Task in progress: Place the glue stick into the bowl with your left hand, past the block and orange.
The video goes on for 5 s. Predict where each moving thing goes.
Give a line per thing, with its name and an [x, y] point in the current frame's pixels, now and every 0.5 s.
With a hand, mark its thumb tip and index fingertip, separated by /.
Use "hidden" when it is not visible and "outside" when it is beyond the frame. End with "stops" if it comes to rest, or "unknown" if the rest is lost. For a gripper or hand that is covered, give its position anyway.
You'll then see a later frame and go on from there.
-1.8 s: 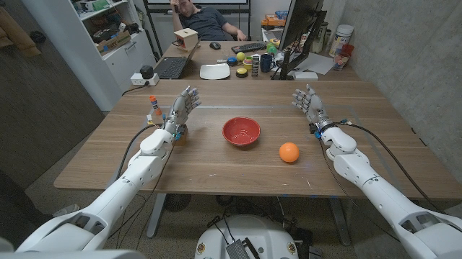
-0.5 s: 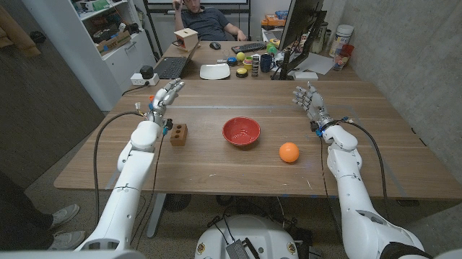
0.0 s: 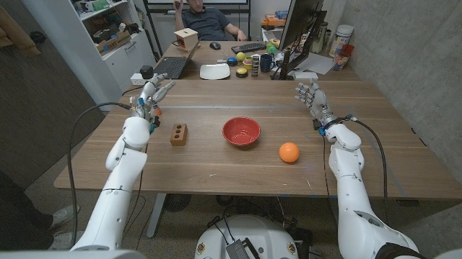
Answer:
left robot hand: [174, 83]/[167, 74] [165, 83]/[157, 71] [160, 79]/[149, 63] [156, 75]/[142, 54] [151, 71]/[134, 45] [155, 74]/[138, 49] [159, 80]/[143, 58] [163, 86]/[148, 65] [166, 92]/[152, 71] [170, 99]/[157, 78] [169, 103]/[156, 84]
right robot hand: [311, 80]/[299, 84] [313, 76]/[300, 79] [313, 74]/[300, 77] [313, 72]/[300, 75] [313, 70]/[300, 73] [313, 68]/[300, 72] [311, 66]/[298, 70] [312, 65]/[298, 68] [313, 64]/[299, 67] stops

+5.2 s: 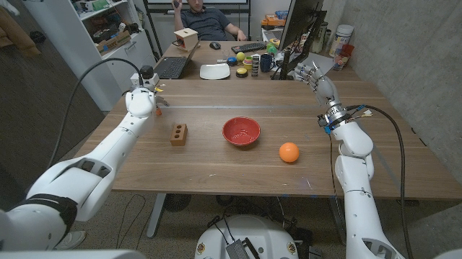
orange glue stick: [155, 105] [155, 105] [155, 105] [156, 106] [157, 106] [157, 103] [157, 98] [157, 93] [162, 88] [170, 85] [179, 81]
left robot hand: [168, 105]/[156, 86] [167, 108]/[155, 92] [164, 109]/[154, 96] [162, 109]/[154, 99] [162, 106]/[154, 99] [163, 103]/[154, 97] [164, 98]/[155, 92] [164, 92]/[155, 86] [170, 87]/[160, 82] [179, 83]/[168, 78] [188, 79]/[176, 75]
right robot hand: [313, 62]/[299, 64] [314, 61]/[299, 63] [315, 61]/[300, 63] [315, 61]/[300, 63] [313, 61]/[299, 63] [312, 62]/[298, 64] [311, 62]/[298, 64] [312, 63]/[299, 65] [315, 64]/[301, 66] [318, 65]/[304, 67] [321, 66]/[307, 67]

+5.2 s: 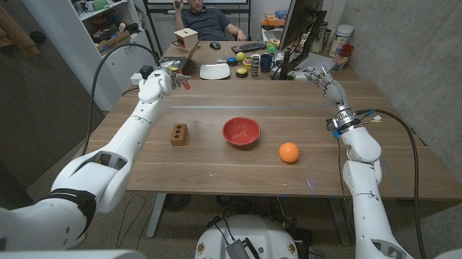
orange glue stick: [182, 80] [191, 78] [199, 79] [209, 82] [218, 85] [225, 89] [231, 93] [238, 98] [243, 105] [241, 110] [240, 115]
left robot hand: [191, 78]/[180, 73] [199, 76]/[188, 72] [207, 78]/[196, 71] [218, 81]/[206, 73] [227, 85]/[217, 75] [235, 90]/[225, 78] [241, 94]/[232, 82] [248, 99]/[240, 88] [254, 106]/[245, 94] [251, 112]/[244, 100] [248, 119]/[243, 106]
right robot hand: [323, 67]/[308, 68] [327, 68]/[313, 68] [331, 69]/[315, 70] [336, 70]/[319, 71] [342, 72]/[323, 73] [346, 74]/[327, 74] [350, 77]/[331, 75] [356, 79]/[335, 77] [360, 82]/[339, 79] stops

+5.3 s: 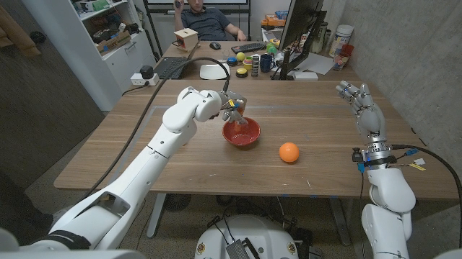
orange glue stick: [239, 119] [238, 121] [237, 123] [237, 124] [237, 125] [237, 125] [236, 126] [235, 127] [233, 127] stops
left robot hand: [247, 122]/[242, 110] [246, 124]/[241, 113] [246, 126]/[241, 116] [246, 128]/[240, 117] [246, 128]/[240, 118] [246, 129]/[240, 119] [245, 130]/[239, 120] stops

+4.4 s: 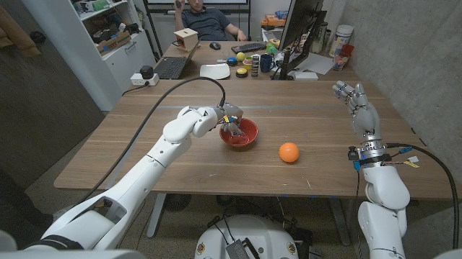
left robot hand: [244, 135]/[238, 123] [243, 133]/[238, 122] [243, 131]/[238, 119] [243, 129]/[239, 117] [244, 127]/[240, 114] [245, 125]/[242, 111] [247, 120]/[244, 104] [248, 115]/[246, 96] [249, 111]/[248, 91] [250, 108]/[248, 88] [251, 106]/[248, 86]

